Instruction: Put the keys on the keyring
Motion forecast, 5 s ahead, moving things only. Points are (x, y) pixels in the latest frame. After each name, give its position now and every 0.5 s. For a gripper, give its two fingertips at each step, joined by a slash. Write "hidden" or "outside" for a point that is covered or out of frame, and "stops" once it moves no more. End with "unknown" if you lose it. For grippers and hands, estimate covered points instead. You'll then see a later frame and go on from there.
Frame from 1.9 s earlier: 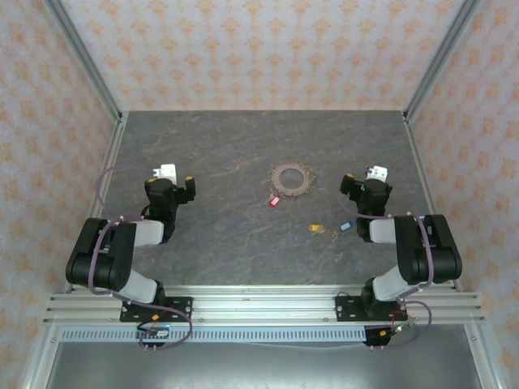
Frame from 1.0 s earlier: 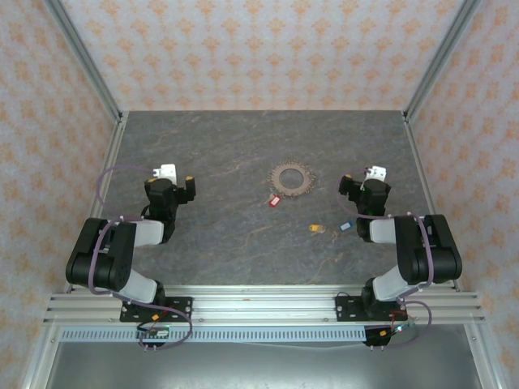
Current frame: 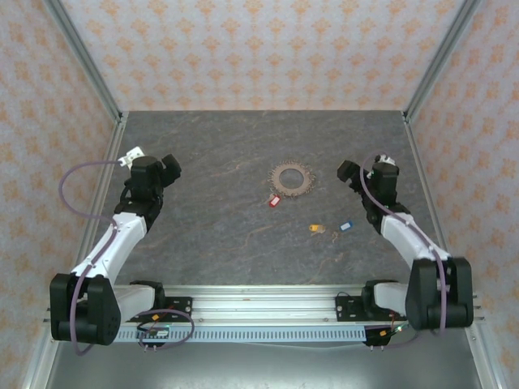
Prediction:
metal disc with keyrings: (291, 178) (289, 178) (287, 178) (286, 179) (282, 184) (268, 211) stops
key with red tag: (273, 201) (273, 201) (273, 201) (272, 201) (267, 204) (251, 227) stops
robot's left gripper: (142, 176)/(167, 160) (188, 187)/(212, 177) (192, 190)/(216, 180) (192, 190)/(216, 181) (193, 193)/(217, 184) (200, 197)/(221, 191) (225, 207)/(242, 205) (243, 207)/(256, 206) (248, 210)/(256, 210) (250, 210)/(253, 210) (251, 207)/(251, 207)
robot's right gripper: (346, 166)/(368, 179) (319, 172)/(332, 180) (296, 170)/(307, 176) (285, 174)/(296, 178) (278, 188)/(289, 190) (265, 214)/(277, 218) (299, 201)/(309, 207) (293, 208)/(300, 212) (290, 207)/(297, 211) stops

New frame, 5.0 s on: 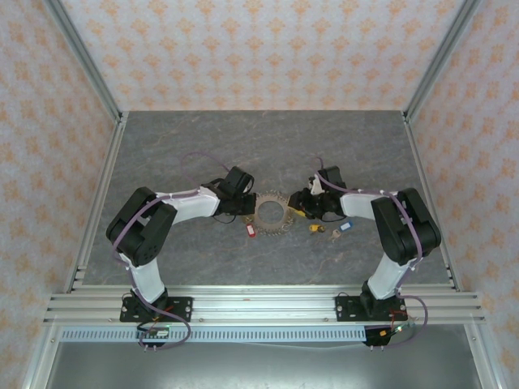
metal disc with keyrings: (271, 212) (271, 213) (270, 213) (269, 212) (266, 213) (265, 198) (264, 190) (262, 190) (262, 190) (253, 179) (248, 166)
key with red tag: (251, 229) (250, 229) (249, 229) (249, 229) (246, 229) (243, 213) (241, 204) (237, 204) (243, 210) (242, 203) (237, 199)
robot's left gripper: (251, 207)/(251, 207) (251, 205)/(251, 205) (251, 206)/(251, 206) (248, 206)/(249, 206) (240, 208)/(249, 206) (222, 193)/(243, 186) (236, 194)/(250, 188) (243, 188)/(253, 184) (248, 184)/(250, 183) (240, 174)/(242, 173) (232, 164)/(233, 163)
robot's right gripper: (288, 206)/(294, 210) (287, 205)/(293, 210) (284, 205)/(290, 209) (283, 204)/(287, 207) (283, 207)/(283, 208) (284, 193)/(285, 193) (283, 182)/(283, 182) (280, 182)/(280, 182) (279, 181)/(280, 182) (285, 172)/(291, 176) (295, 179)/(300, 176)

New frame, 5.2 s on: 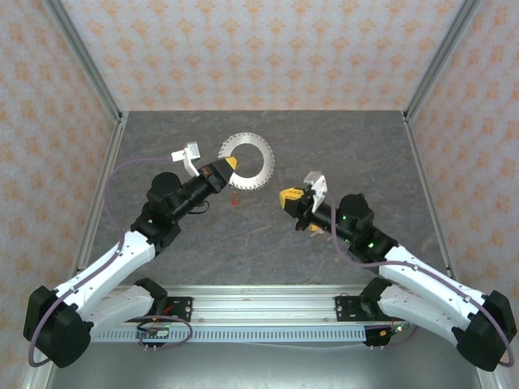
metal disc with keyrings: (247, 161) (251, 155) (255, 152) (256, 152) (255, 152) (253, 150) (250, 149) (248, 147) (245, 147) stops
key with red tag: (235, 198) (243, 188) (242, 186) (243, 188) (243, 188) (242, 189) (242, 188) (240, 187) (239, 187) stops
robot's left gripper: (233, 160)/(234, 160) (238, 154)/(239, 154) (241, 152)/(242, 151) (243, 153)/(243, 152) (242, 152)/(242, 152) (239, 151)/(240, 150) (238, 150)/(238, 149) (235, 148)/(235, 147) (233, 150)/(233, 149) stops
robot's right gripper: (281, 193)/(281, 193) (262, 201)/(264, 198) (258, 195)/(261, 192) (255, 192)/(258, 188) (255, 189)/(258, 185) (252, 189)/(256, 184) (250, 186)/(253, 182) (248, 181)/(251, 178) (252, 176)/(256, 173) (248, 177)/(251, 174) (245, 178)/(248, 176)

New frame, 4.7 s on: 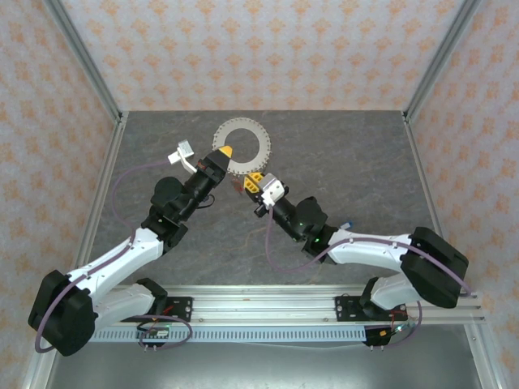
metal disc with keyrings: (242, 146) (242, 146) (241, 147) (241, 148) (240, 150) (240, 161) (241, 172) (242, 188) (258, 204) (269, 213) (270, 209)
key with red tag: (237, 186) (237, 185) (237, 184) (236, 185) (237, 187) (239, 191) (242, 196) hidden hidden hidden hidden
robot's left gripper: (229, 149)/(230, 148) (229, 150)/(229, 149) (229, 150)/(229, 149) (229, 150)/(229, 149) (226, 152)/(226, 151) (224, 165)/(225, 162) (228, 175)/(229, 173) (228, 193)/(231, 186) (219, 210)/(226, 199) (223, 201)/(235, 194) (229, 201)/(242, 195)
robot's right gripper: (246, 177)/(249, 175) (244, 178)/(246, 176) (244, 177)/(246, 176) (242, 177)/(244, 176) (244, 177)/(244, 177) (245, 185)/(245, 185) (251, 187)/(251, 187) (256, 193)/(256, 193) (267, 214)/(267, 214) (283, 232)/(283, 232) (282, 224)/(282, 224)

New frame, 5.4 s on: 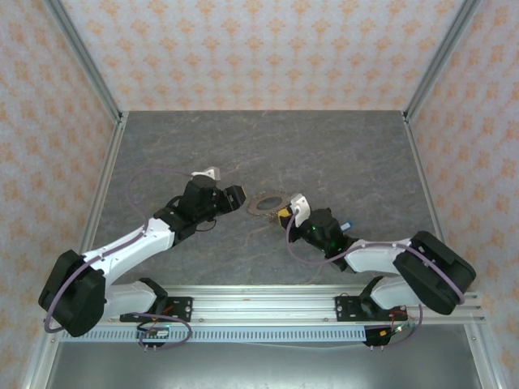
metal disc with keyrings: (269, 204) (273, 218) (270, 222) (267, 226) (267, 227) (266, 222) (265, 224) (264, 226) (264, 229) (267, 225) (271, 217)
key with red tag: hidden (277, 227) (275, 231) (273, 235) (273, 234) (276, 230) (272, 230) (267, 229) (268, 232) (279, 227) (281, 224)
robot's left gripper: (229, 198)/(242, 193) (233, 189)/(248, 189) (243, 198)/(252, 205) (248, 210)/(255, 215) (261, 209)/(266, 213) (252, 201)/(259, 205) (251, 200)/(258, 205) (259, 211)/(266, 214) (260, 209)/(266, 213) (247, 195)/(260, 202) (256, 219)/(273, 233)
robot's right gripper: (280, 212)/(280, 212) (278, 206)/(278, 206) (268, 217)/(268, 217) (269, 216)/(269, 216) (268, 222)/(268, 222) (272, 215)/(272, 215) (269, 214)/(269, 214) (269, 218)/(269, 218) (269, 218)/(269, 218) (274, 213)/(274, 213) (275, 201)/(275, 201)

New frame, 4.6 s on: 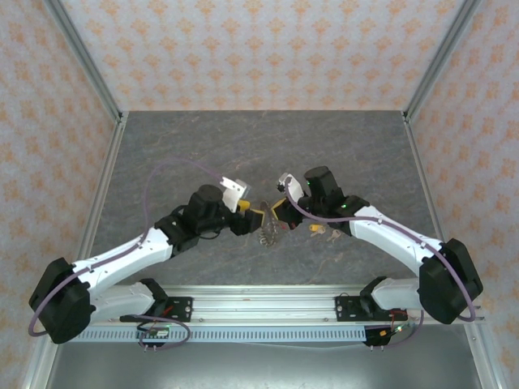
key with red tag: (282, 226) (280, 223) (274, 227) (271, 228) (272, 227) (274, 229) (277, 231) (280, 233) (279, 236) stops
robot's left gripper: (250, 204)/(263, 214) (256, 220)/(274, 234) (255, 217)/(267, 225) (259, 219)/(265, 223) (261, 220)/(266, 225) (262, 220)/(270, 227) (243, 201)/(255, 211) (252, 203)/(259, 212) (263, 213)/(266, 220) (265, 213)/(268, 220) (268, 216)/(269, 225)
robot's right gripper: (273, 210)/(273, 210) (275, 200)/(275, 200) (278, 209)/(278, 209) (280, 217)/(280, 217) (281, 214)/(281, 214) (281, 210)/(281, 210) (275, 213)/(275, 213) (272, 214)/(272, 214) (272, 218)/(272, 218) stops

